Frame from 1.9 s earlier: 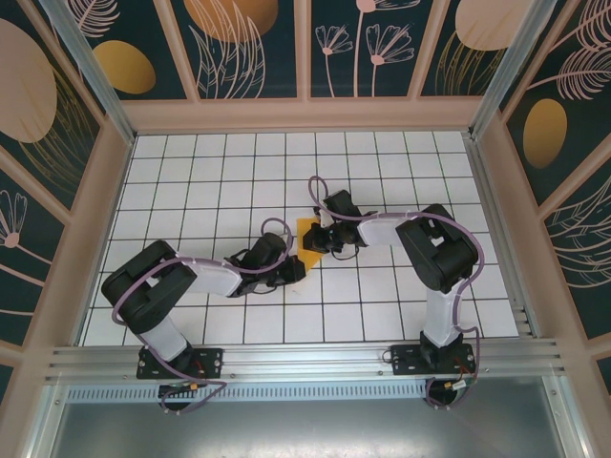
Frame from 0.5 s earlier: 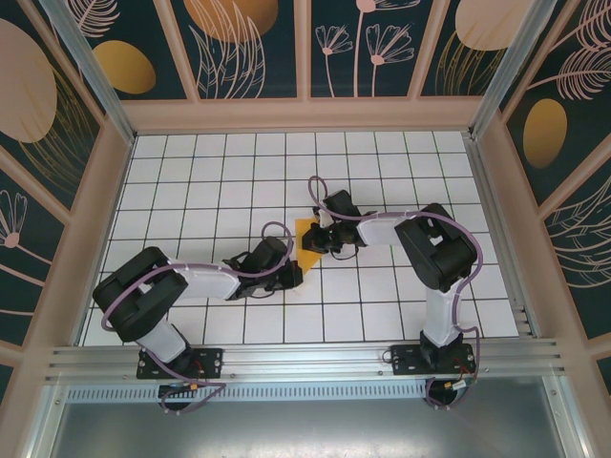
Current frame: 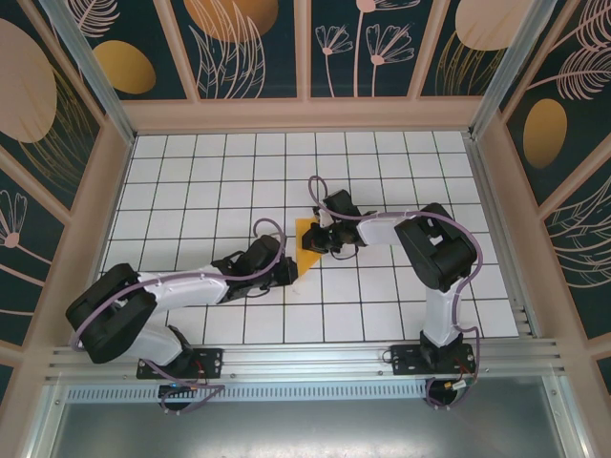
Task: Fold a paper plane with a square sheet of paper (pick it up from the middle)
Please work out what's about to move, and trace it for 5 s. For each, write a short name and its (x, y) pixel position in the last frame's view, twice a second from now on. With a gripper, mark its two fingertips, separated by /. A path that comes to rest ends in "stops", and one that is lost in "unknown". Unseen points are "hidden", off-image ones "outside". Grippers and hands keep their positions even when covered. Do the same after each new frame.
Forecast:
orange folded paper: (310, 242) (310, 242) (311, 242) (311, 242) (309, 242) (310, 243) (309, 243) (308, 243) (310, 242) (327, 215) (323, 229)
robot's left gripper: (294, 271)/(296, 271) (300, 261)/(301, 261) (300, 264)/(301, 264) (301, 265)/(302, 265) (304, 260)/(306, 259) (303, 265)/(304, 265) (302, 267)/(303, 267) (302, 269)/(302, 269) (302, 269)/(302, 269) (302, 269)/(302, 269) (302, 257)/(306, 256)
robot's right gripper: (303, 247)/(304, 247) (303, 247)/(304, 247) (303, 245)/(304, 245) (306, 247)/(307, 247) (306, 250)/(306, 250) (306, 250)/(306, 250) (304, 256)/(304, 256) (304, 253)/(305, 253) (312, 234)/(313, 234) (331, 205)/(331, 205) (323, 227)/(324, 227)

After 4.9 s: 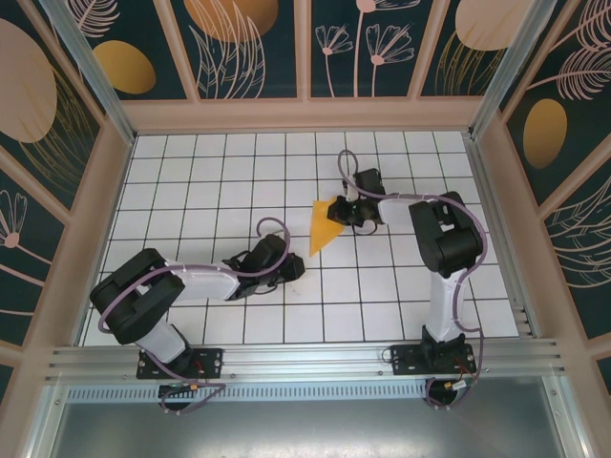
orange folded paper: (327, 222) (311, 258) (311, 258) (311, 258) (312, 258) (312, 258) (309, 259) (309, 259) (309, 259) (308, 255) (306, 232)
robot's left gripper: (299, 266)/(302, 266) (310, 250)/(311, 250) (307, 257)/(307, 257) (307, 261)/(307, 261) (306, 265)/(307, 265) (307, 265)/(307, 265) (299, 261)/(308, 259) (273, 256)/(291, 250) (261, 254)/(286, 244) (256, 252)/(281, 242) (267, 248)/(285, 239)
robot's right gripper: (328, 216)/(329, 216) (313, 250)/(313, 250) (314, 249)/(314, 250) (314, 249)/(314, 249) (315, 240)/(315, 241) (320, 231)/(321, 231) (326, 218)/(334, 220) (310, 234)/(323, 239) (306, 243)/(318, 247) (299, 245)/(305, 247) (300, 222)/(300, 222)

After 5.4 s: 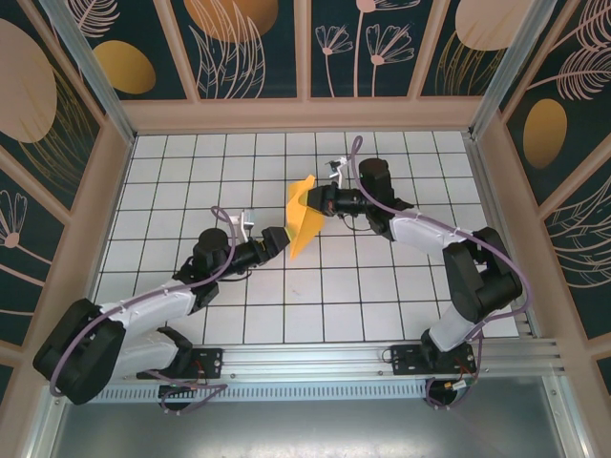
orange folded paper: (304, 214) (300, 210) (303, 212) (262, 212) (253, 220) (267, 231) (271, 234) (267, 234) (274, 236) (299, 239) (298, 239)
robot's left gripper: (282, 243)/(294, 234) (293, 234)/(296, 228) (295, 226)/(295, 225) (268, 218)/(270, 218) (241, 234)/(244, 234) (259, 240)/(274, 241) (239, 229)/(265, 223) (204, 242)/(231, 226) (206, 244)/(233, 228) (210, 244)/(236, 229) (212, 244)/(239, 230)
robot's right gripper: (300, 200)/(301, 200) (298, 195)/(298, 196) (299, 198)/(301, 200) (336, 188)/(350, 196) (353, 205)/(371, 214) (355, 207)/(372, 217) (315, 225)/(328, 228) (253, 243)/(261, 243) (264, 256)/(271, 254) (296, 253)/(306, 249) (293, 233)/(305, 233)

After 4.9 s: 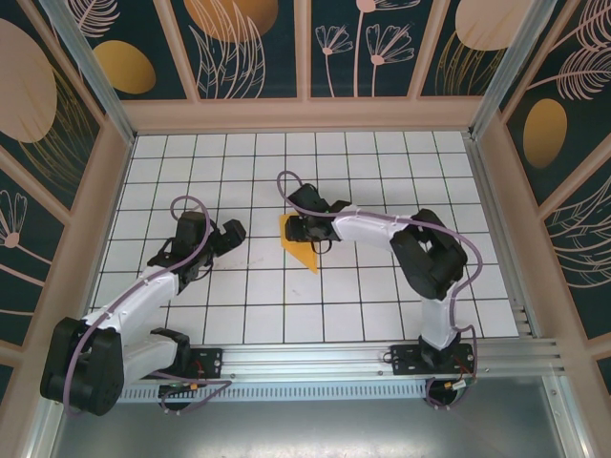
orange folded paper: (298, 239) (293, 242) (288, 242) (287, 241) (288, 241) (289, 241) (290, 240) (291, 240) (291, 240) (293, 239) (287, 232)
robot's left gripper: (212, 244)/(238, 229) (216, 244)/(242, 230) (224, 246)/(248, 232) (233, 251)/(254, 237) (251, 255)/(270, 242) (272, 258)/(284, 248) (276, 253)/(288, 243) (273, 252)/(287, 241) (281, 250)/(291, 242) (286, 247)/(287, 246) (280, 238)/(281, 238)
robot's right gripper: (292, 232)/(304, 232) (286, 237)/(298, 236) (289, 224)/(299, 223) (296, 246)/(302, 246) (303, 249)/(308, 249) (304, 248)/(308, 249) (304, 248)/(308, 249) (304, 248)/(308, 249) (304, 247)/(308, 249) (305, 244)/(315, 245) (302, 243)/(321, 236)

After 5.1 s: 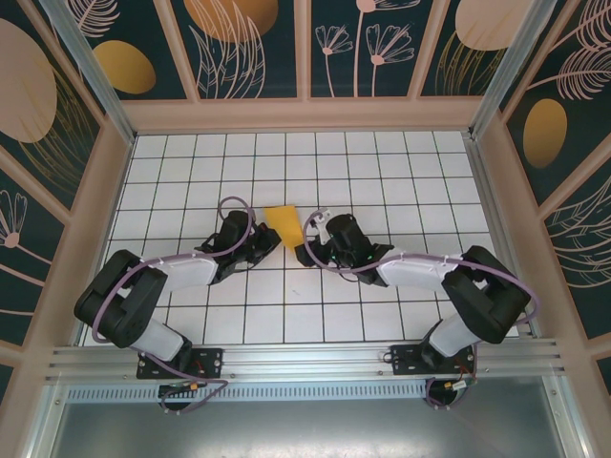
orange folded paper: (285, 230) (283, 230) (282, 230) (282, 230) (277, 236) (282, 238) (288, 239) (293, 241) (295, 243) stops
robot's left gripper: (279, 238)/(280, 238) (277, 242)/(277, 242) (277, 241)/(277, 240) (277, 240)/(277, 240) (274, 243)/(279, 238) (259, 236)/(272, 223) (260, 234)/(272, 224) (273, 239)/(281, 234) (280, 238)/(287, 234) (283, 240)/(291, 236) (286, 239)/(293, 236)
robot's right gripper: (299, 247)/(317, 238) (291, 260)/(302, 247) (287, 259)/(294, 248) (286, 253)/(292, 245) (286, 246)/(286, 245) (289, 251)/(289, 251) (293, 246)/(293, 246) (298, 243)/(299, 243) (299, 248)/(300, 248) stops

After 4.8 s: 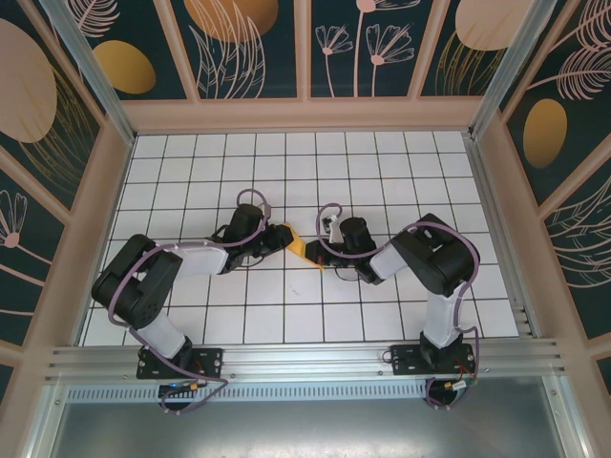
robot's right gripper: (303, 250)/(304, 250) (304, 249)/(305, 250) (304, 250)/(305, 250) (304, 249)/(304, 249) (303, 248)/(306, 249) (307, 254)/(312, 255) (314, 256)/(314, 256) stops

